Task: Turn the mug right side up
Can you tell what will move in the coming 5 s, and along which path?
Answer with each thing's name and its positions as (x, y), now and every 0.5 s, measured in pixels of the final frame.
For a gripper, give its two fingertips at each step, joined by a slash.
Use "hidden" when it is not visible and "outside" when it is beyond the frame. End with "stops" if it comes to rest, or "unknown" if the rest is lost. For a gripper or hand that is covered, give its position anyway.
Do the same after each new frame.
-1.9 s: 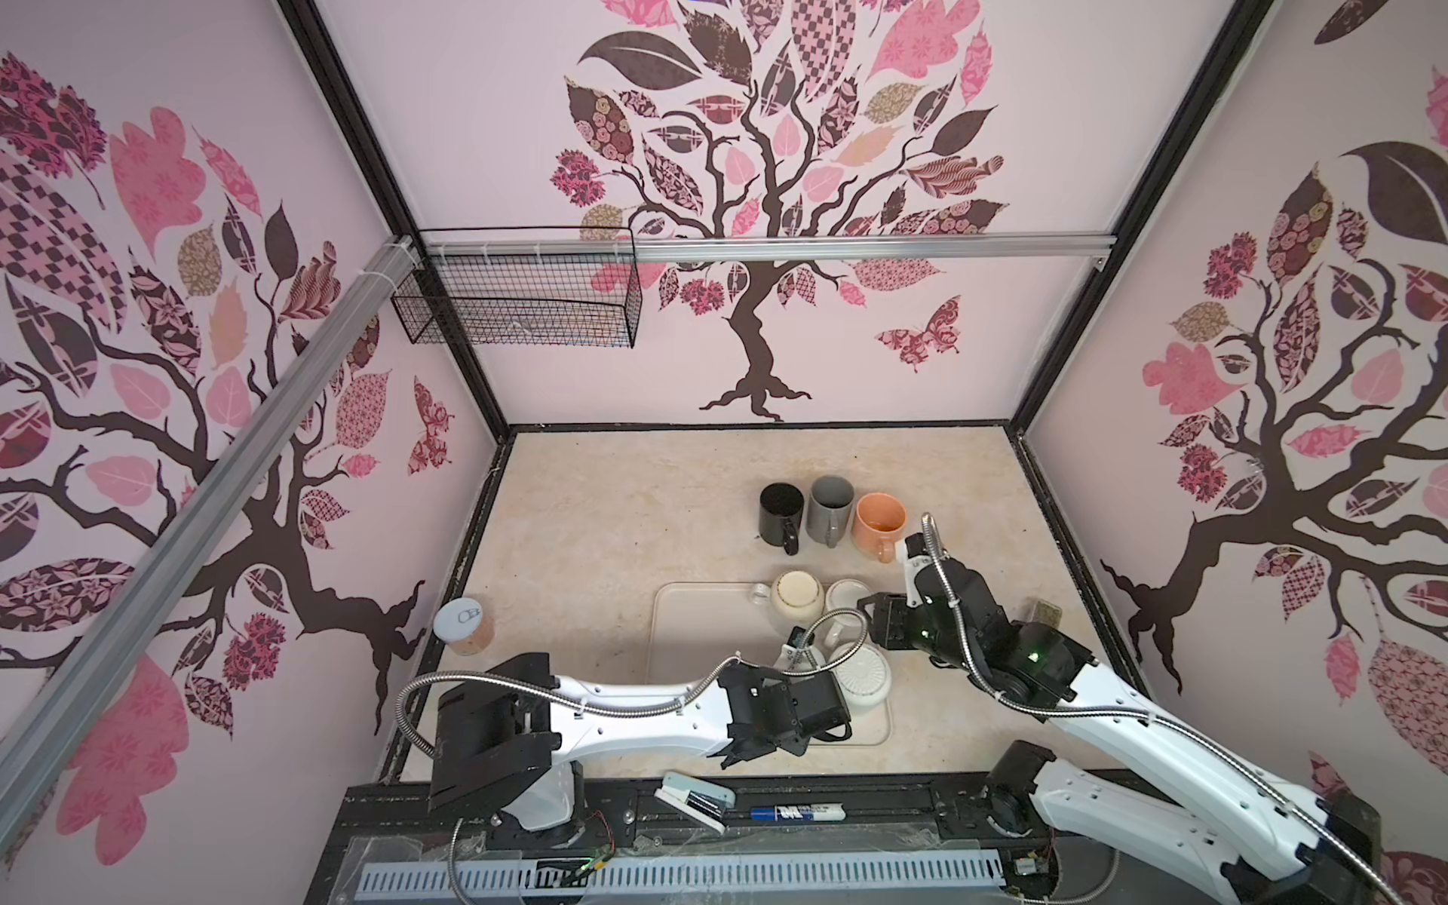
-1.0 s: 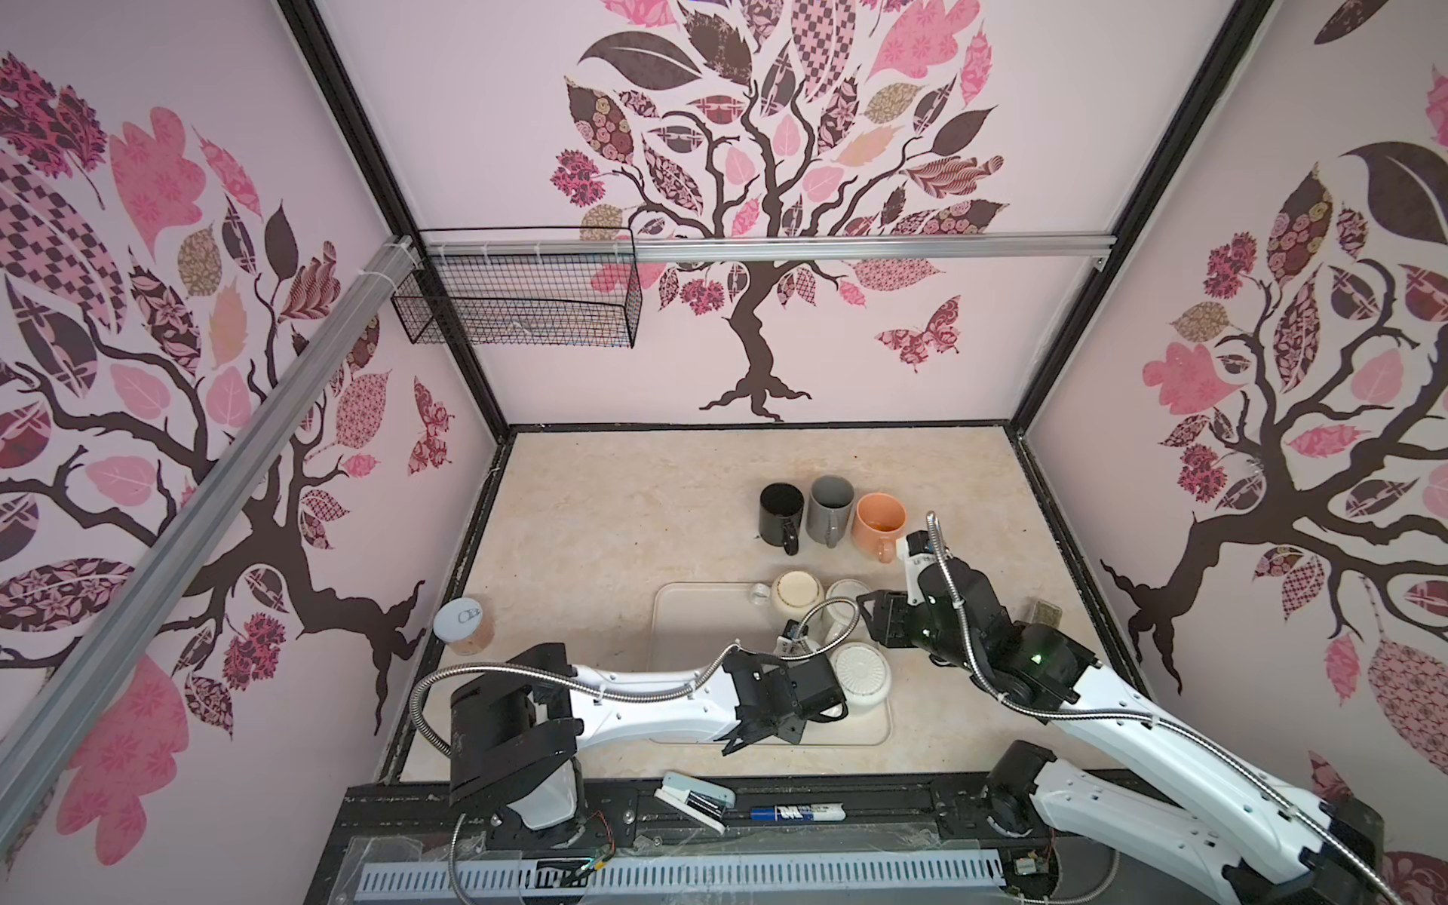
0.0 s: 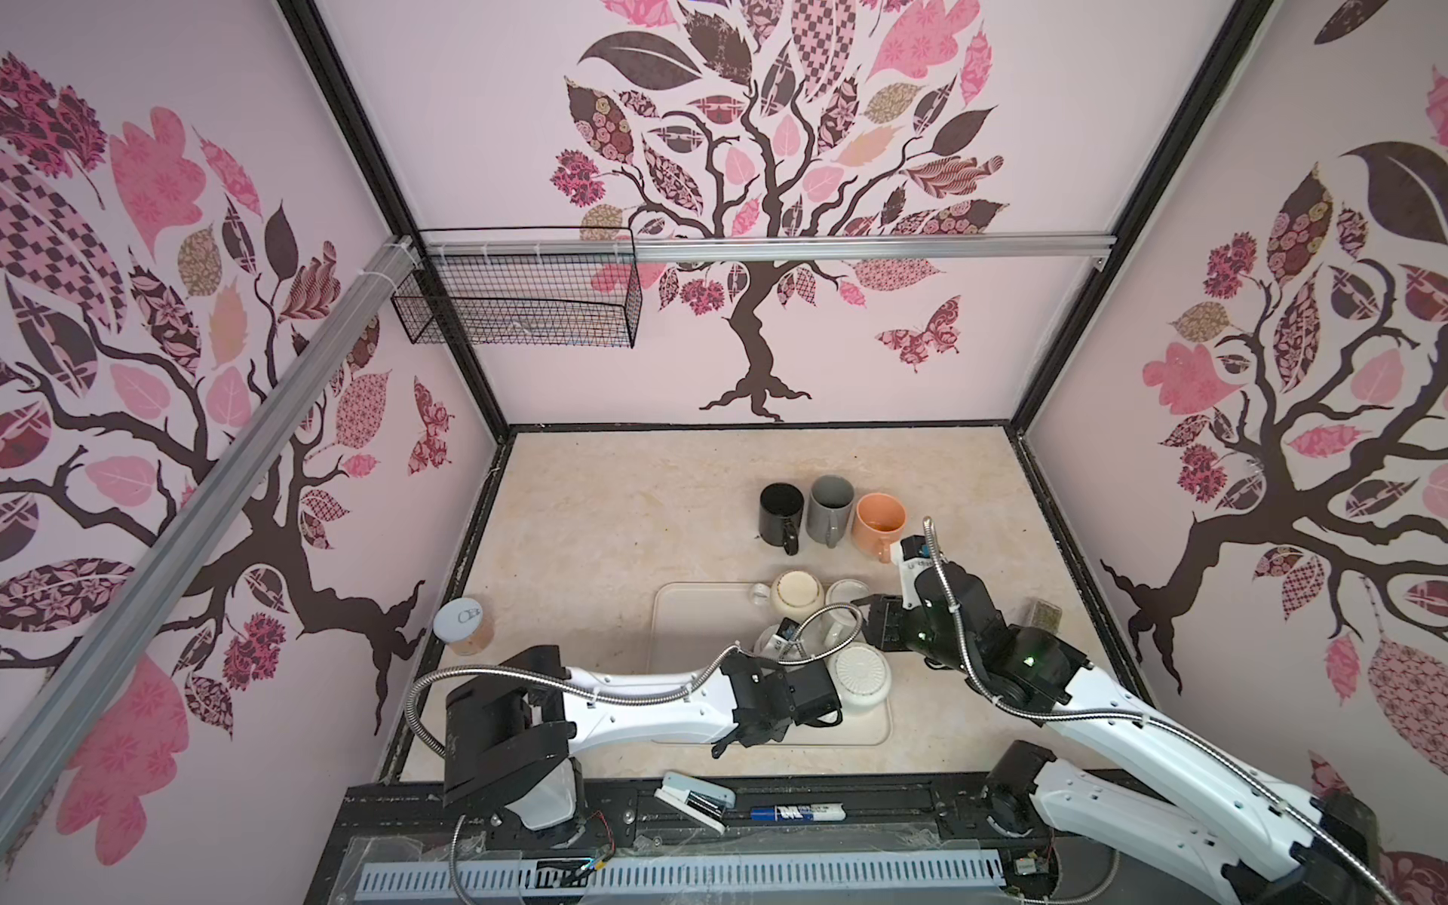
black mug with white base: (785, 663) (733, 631) (715, 559) (736, 529) (744, 521) (749, 516) (747, 516) (754, 518) (783, 511) (777, 481) (740, 475)
left gripper: (799, 679)/(808, 690) (751, 652)/(758, 663) (710, 591)/(717, 600) (738, 563)/(745, 572) (748, 557)/(755, 566) (753, 552)/(760, 561) (752, 552)/(758, 563) (734, 555)/(744, 576) (704, 573)/(700, 617) (679, 595)/(675, 643) (681, 608)/(679, 654)
right gripper: (853, 604)/(860, 638) (826, 615)/(844, 647) (783, 600)/(808, 636) (759, 591)/(791, 632) (752, 582)/(785, 623) (757, 562)/(775, 599) (760, 557)/(768, 579) (765, 556)/(771, 567) (791, 547)/(798, 558) (781, 514)/(786, 526) (746, 503)/(751, 514)

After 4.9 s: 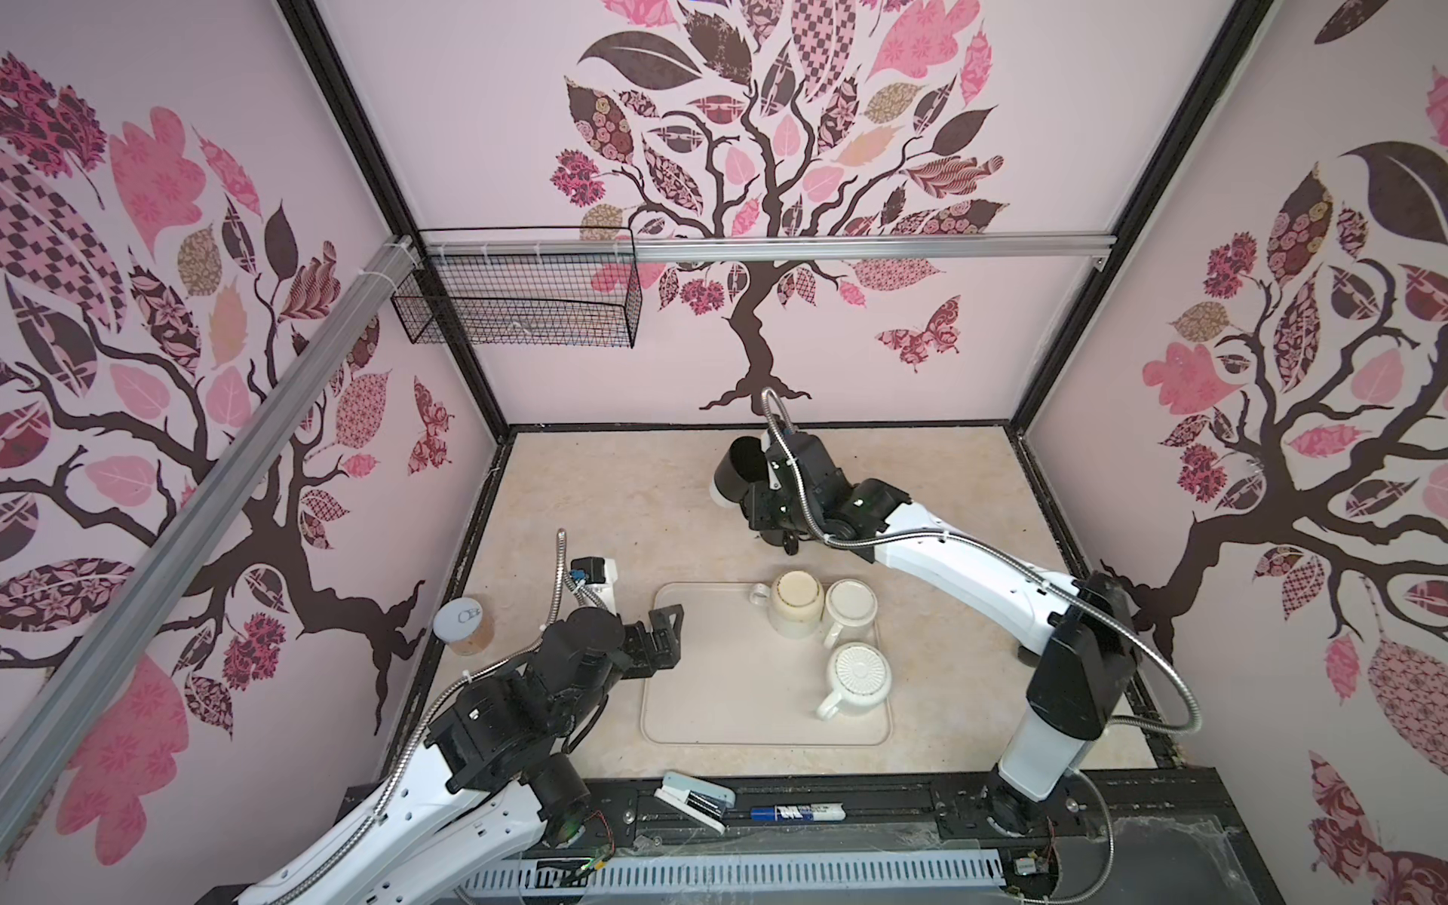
black mug with white base: (742, 471) (734, 493) (728, 509) stops
left gripper: (681, 606)/(679, 652) (683, 617)/(679, 662) (681, 622)/(677, 667) (685, 629)/(679, 674) (685, 630)/(679, 676) (688, 631)/(682, 676) (702, 622)/(696, 665) (726, 597)/(723, 636) (750, 573)/(750, 607) (763, 576)/(761, 607) (767, 596)/(763, 628)
right gripper: (749, 500)/(753, 511) (734, 515)/(740, 527) (728, 529)/(738, 538) (728, 529)/(738, 538) (724, 529)/(738, 541) (724, 530)/(741, 545) (740, 535)/(757, 553) (774, 542)/(787, 568) (808, 549)/(818, 582) (823, 553)/(833, 589) (826, 554)/(837, 592)

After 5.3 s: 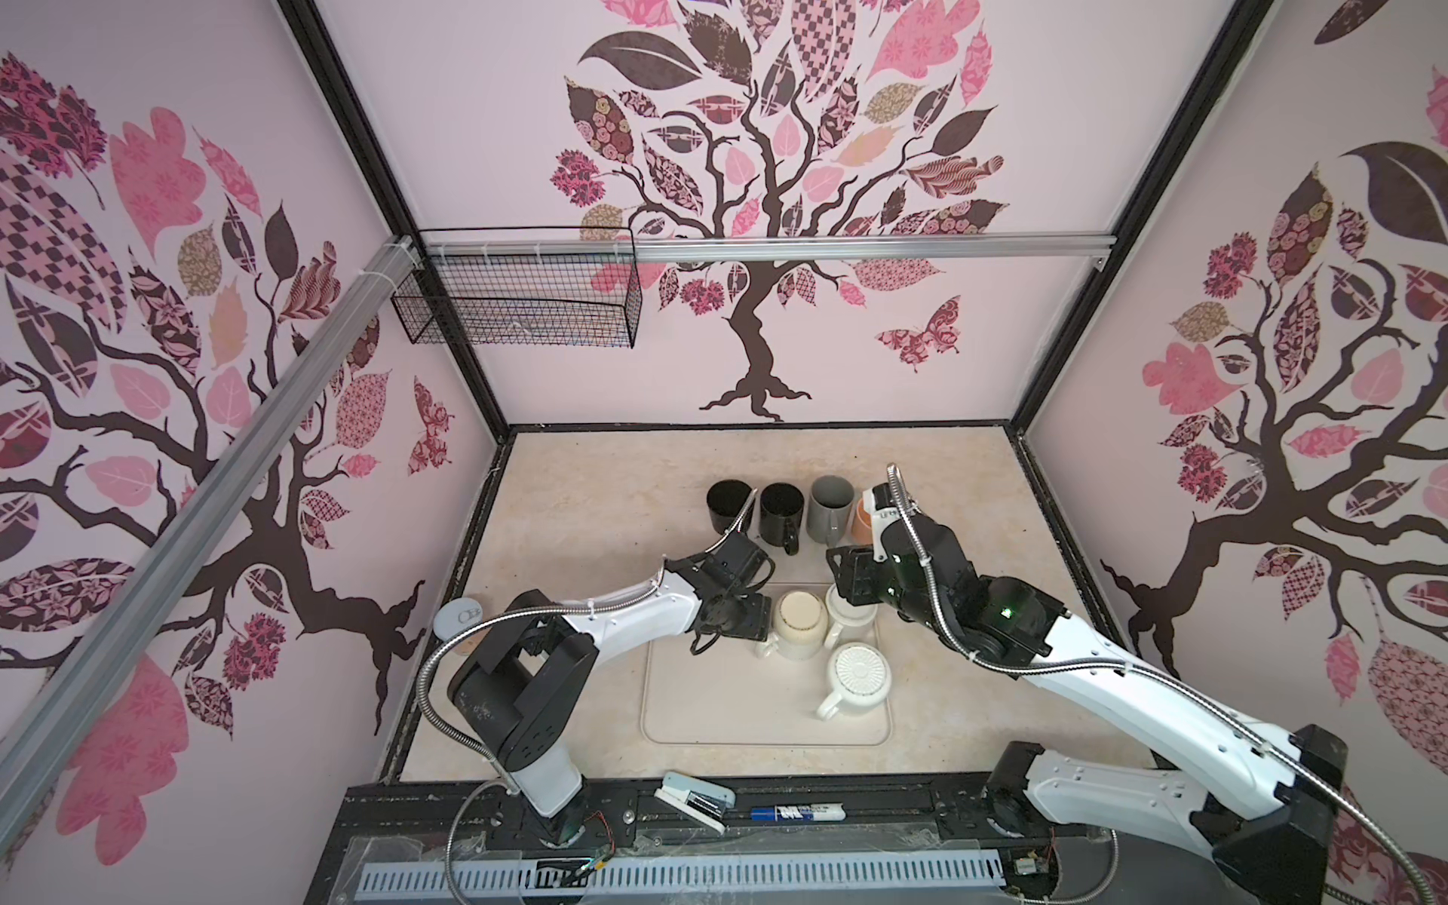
cream mug: (796, 622) (796, 627) (796, 627) (796, 627) (796, 627) (796, 627) (796, 627) (796, 627) (792, 620) (762, 600) (734, 602)
left gripper: (769, 609)/(765, 640) (764, 626)/(765, 653) (766, 637)/(774, 658) (769, 640)/(783, 658) (772, 641)/(787, 656) (774, 643)/(787, 656) (774, 643)/(787, 656) (774, 645)/(785, 656) (772, 641)/(782, 651) (747, 626)/(756, 635) (722, 616)/(731, 625)
right gripper: (828, 554)/(839, 593) (827, 557)/(838, 595) (825, 559)/(836, 598) (821, 561)/(833, 600) (821, 561)/(833, 600) (821, 561)/(833, 600) (821, 561)/(832, 600) (819, 561)/(830, 600) (818, 564)/(830, 604) (818, 579)/(833, 619) (805, 595)/(825, 633)

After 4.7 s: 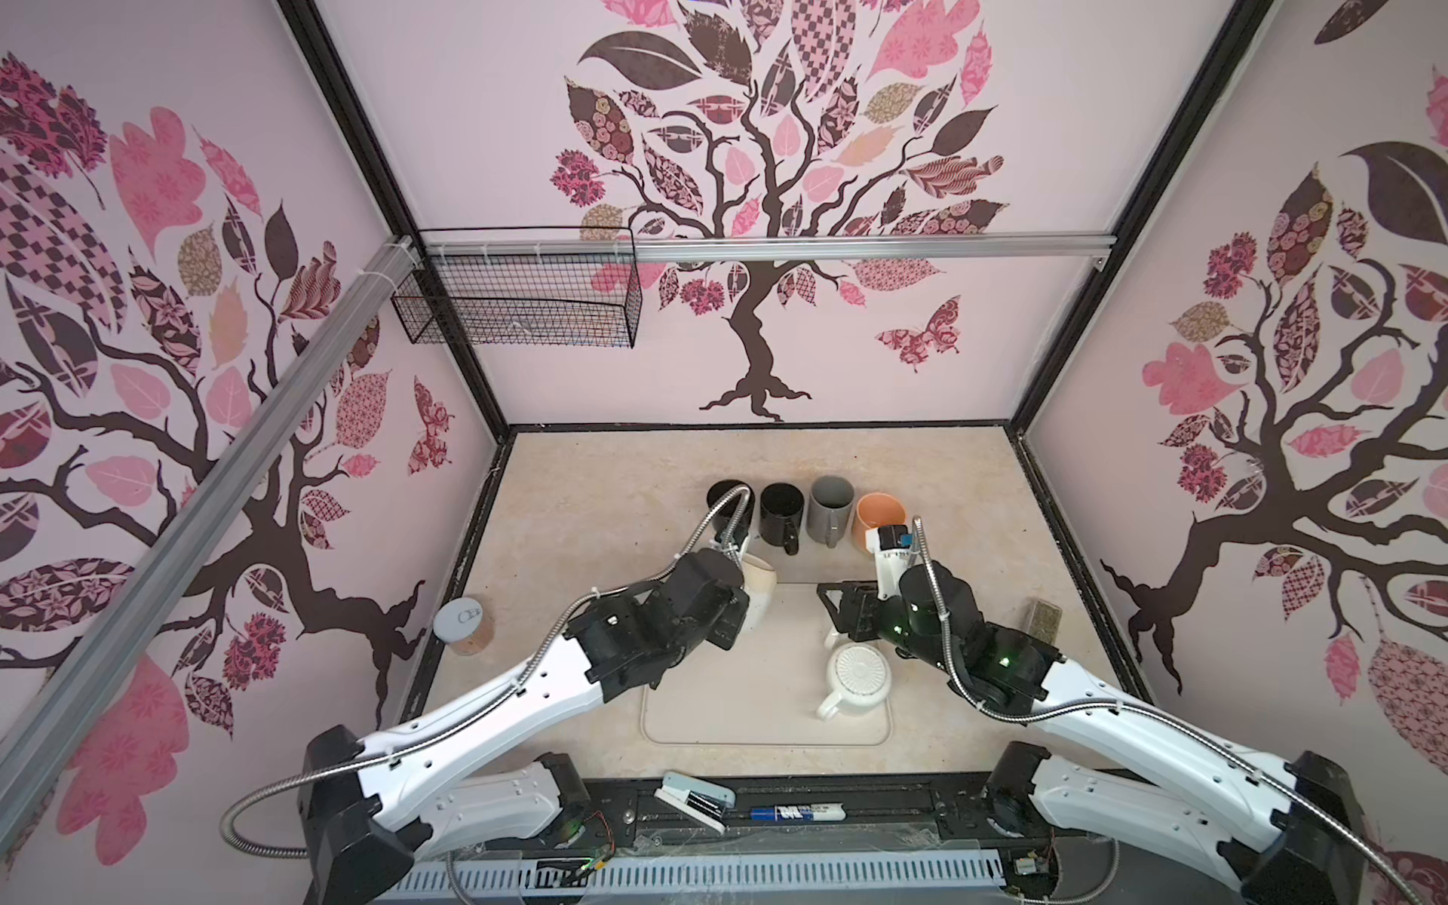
cream mug: (744, 591) (733, 607) (746, 613) (767, 604) (753, 621) (754, 625) (755, 626) (757, 626) (758, 627) hidden hidden
left gripper: (731, 618)/(740, 627) (723, 615)/(732, 624) (743, 613)/(752, 622) (761, 603)/(770, 612) (733, 641)/(748, 651) (717, 643)/(749, 659) (734, 644)/(761, 660) (750, 644)/(773, 662) stops
right gripper: (819, 588)/(835, 627) (801, 598)/(821, 636) (799, 599)/(821, 638) (802, 603)/(822, 639) (806, 612)/(826, 648) (810, 619)/(830, 653) (814, 622)/(834, 656) stops

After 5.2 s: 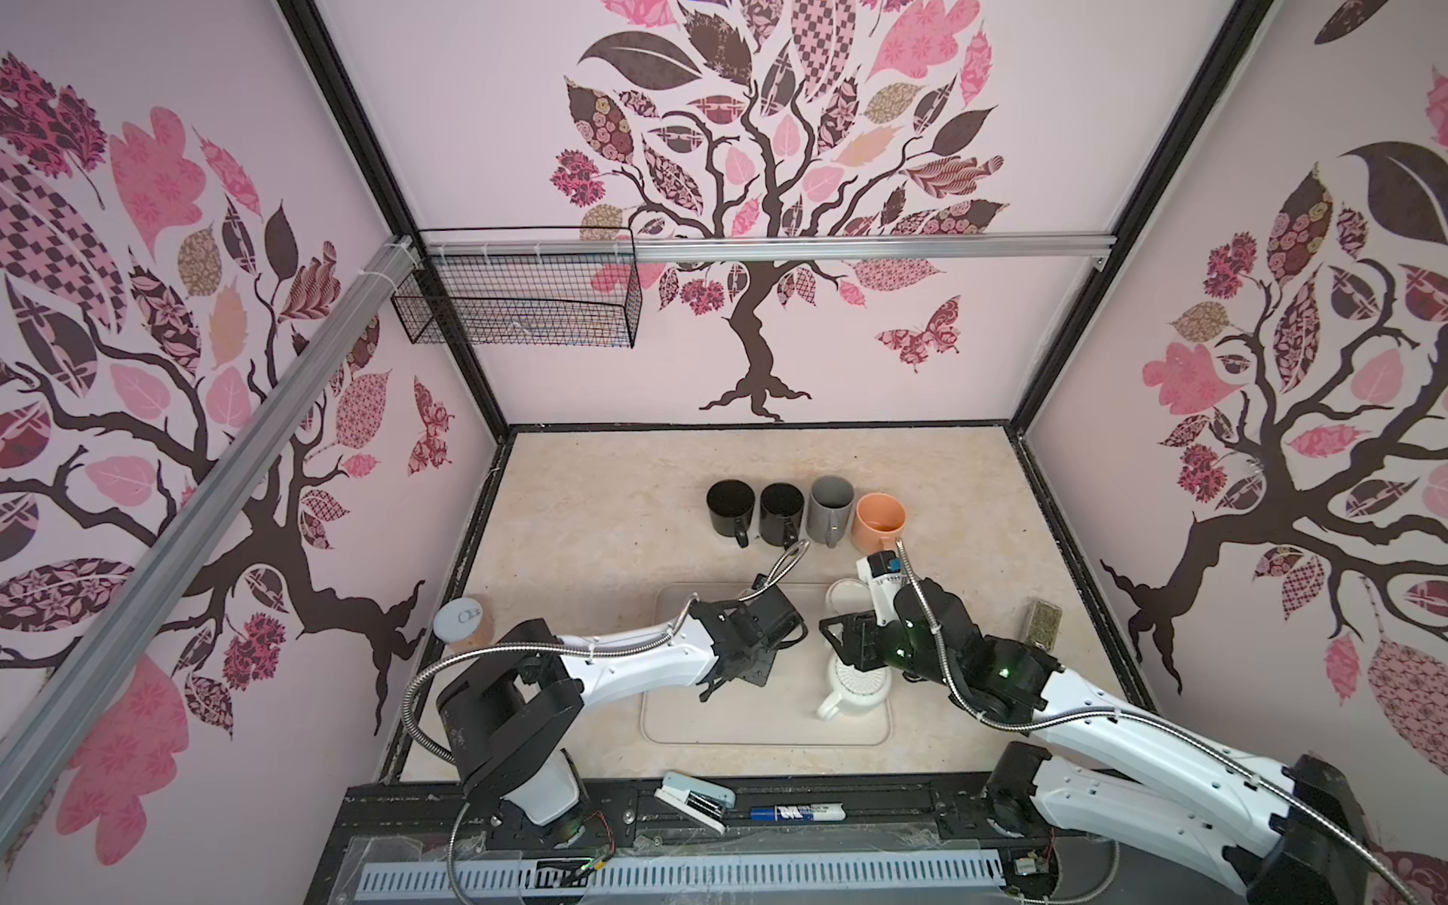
cream mug: hidden hidden (733, 550) (745, 538) (760, 523) (775, 506) (782, 498) (781, 498) (775, 481) (767, 479) (747, 498)
left gripper: (756, 643)/(769, 656) (748, 637)/(758, 647) (727, 600)/(736, 609) (737, 578)/(745, 587) (756, 562)/(763, 571) (777, 543)/(782, 552) (787, 539)/(791, 548) (783, 538)/(787, 548) (781, 522)/(785, 531) (779, 520)/(783, 529) (758, 529)/(763, 538)
right gripper: (819, 622)/(842, 658) (817, 622)/(840, 658) (797, 638)/(830, 673) (792, 623)/(828, 659) (792, 598)/(828, 637) (792, 577)/(825, 617) (794, 558)/(817, 599) (790, 545)/(810, 586) (790, 528)/(804, 565) (786, 527)/(798, 561) (767, 538)/(783, 566)

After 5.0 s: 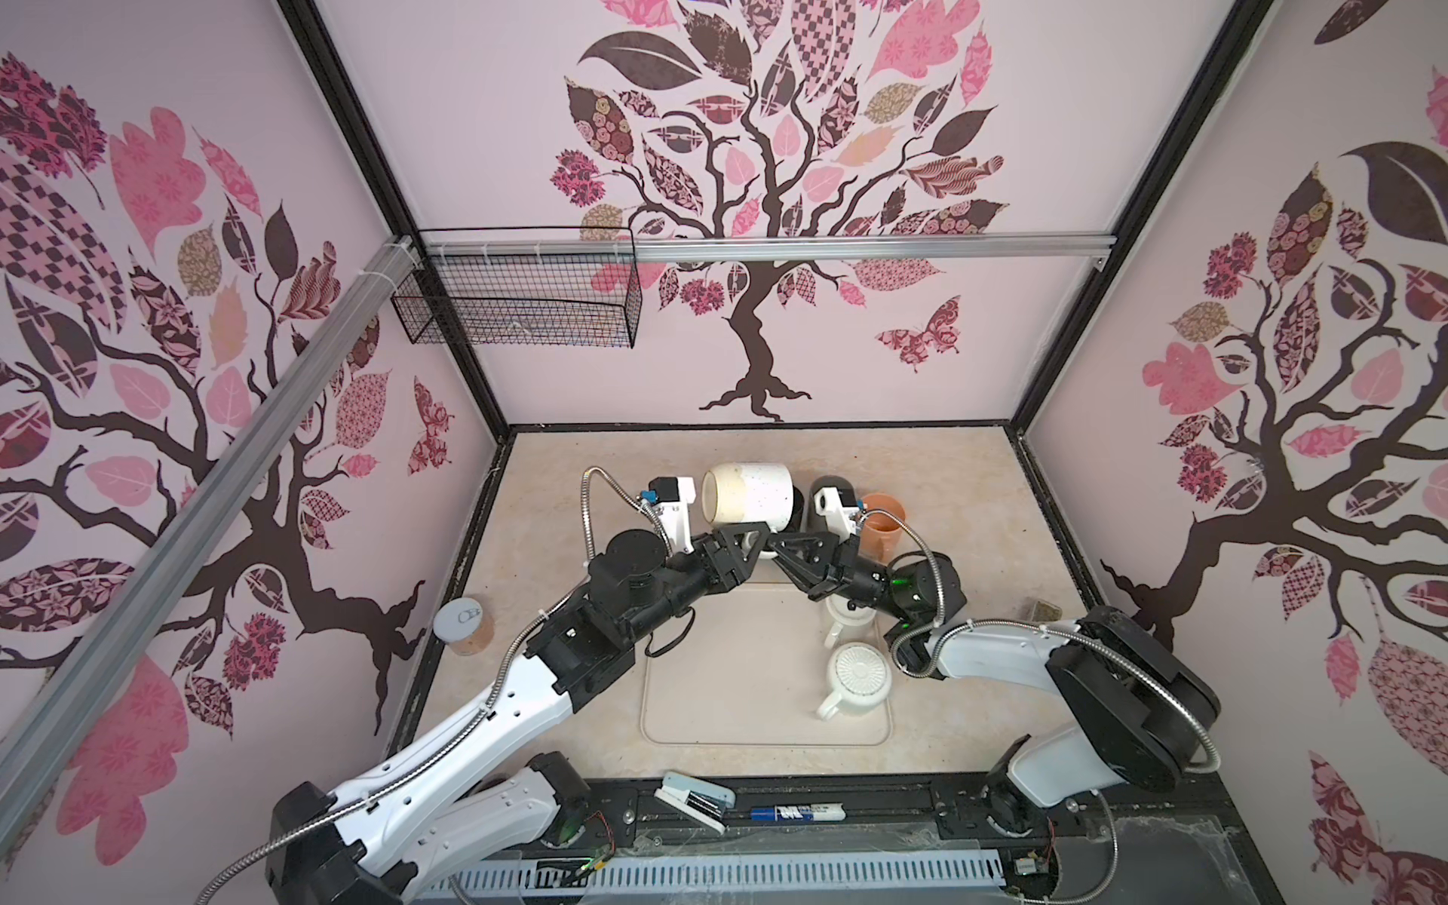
cream mug: (747, 498) (753, 498) (747, 493) (742, 491) (735, 481) (728, 483) (724, 500) (727, 506) (716, 501) (685, 480) (663, 482)
left gripper: (758, 529)/(763, 538) (756, 532)/(760, 541) (749, 527)/(753, 538) (744, 529)/(749, 541) (738, 517)/(742, 529) (731, 520)/(740, 533) (713, 541)/(740, 550) (686, 559)/(695, 588) (668, 574)/(666, 615) (665, 584)/(663, 624) (658, 591)/(654, 633)
right gripper: (767, 538)/(783, 566) (765, 538)/(781, 563) (758, 534)/(771, 554) (756, 532)/(765, 548) (752, 520)/(762, 535) (747, 521)/(756, 535) (747, 534)/(753, 543) (748, 535)/(755, 544) (735, 527)/(742, 536) (701, 502)/(708, 511) (672, 502)/(679, 511)

